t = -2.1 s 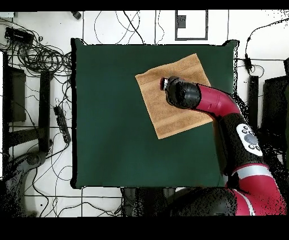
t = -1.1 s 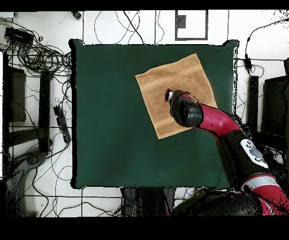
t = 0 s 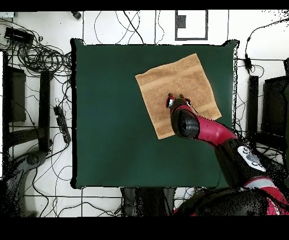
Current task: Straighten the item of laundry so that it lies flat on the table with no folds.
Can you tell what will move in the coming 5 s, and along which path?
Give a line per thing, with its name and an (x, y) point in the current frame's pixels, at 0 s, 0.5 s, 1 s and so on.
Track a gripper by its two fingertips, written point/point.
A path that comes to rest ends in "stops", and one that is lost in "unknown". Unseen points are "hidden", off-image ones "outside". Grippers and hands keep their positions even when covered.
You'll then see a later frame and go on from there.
gripper: (175, 95)/(183, 96) (173, 106)/(181, 107) (167, 122)/(175, 123) (165, 130)/(174, 131) (164, 132)/(172, 133) (163, 133)/(171, 134) (163, 133)/(171, 134) (170, 133)/(170, 133) stops

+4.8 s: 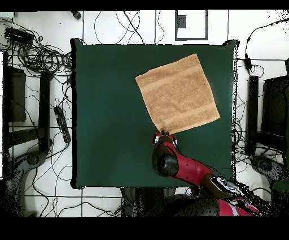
tan towel: (178, 96) (176, 101) (173, 112) (171, 119) stops
gripper: (168, 133)/(168, 133) (166, 137)/(166, 137) (160, 151)/(160, 151) (155, 156)/(161, 158) (154, 158)/(162, 160) (155, 157)/(164, 159) (158, 151)/(166, 154) (163, 135)/(171, 137) (171, 115)/(180, 118) (175, 101)/(184, 104) (176, 96)/(185, 99)

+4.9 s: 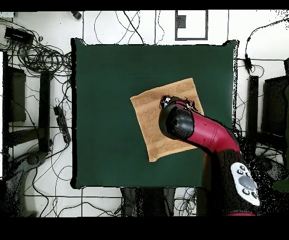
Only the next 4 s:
tan towel: (171, 120) (171, 120) (171, 120) (171, 120) (171, 120) (169, 117) (168, 114) (166, 110) (166, 109)
gripper: (175, 97)/(185, 100) (176, 98)/(185, 100) (174, 102)/(182, 104) (169, 103)/(178, 105) (162, 100)/(171, 102) (153, 95)/(161, 98) (152, 87)/(159, 90) (151, 82)/(159, 84) (149, 81)/(157, 83)

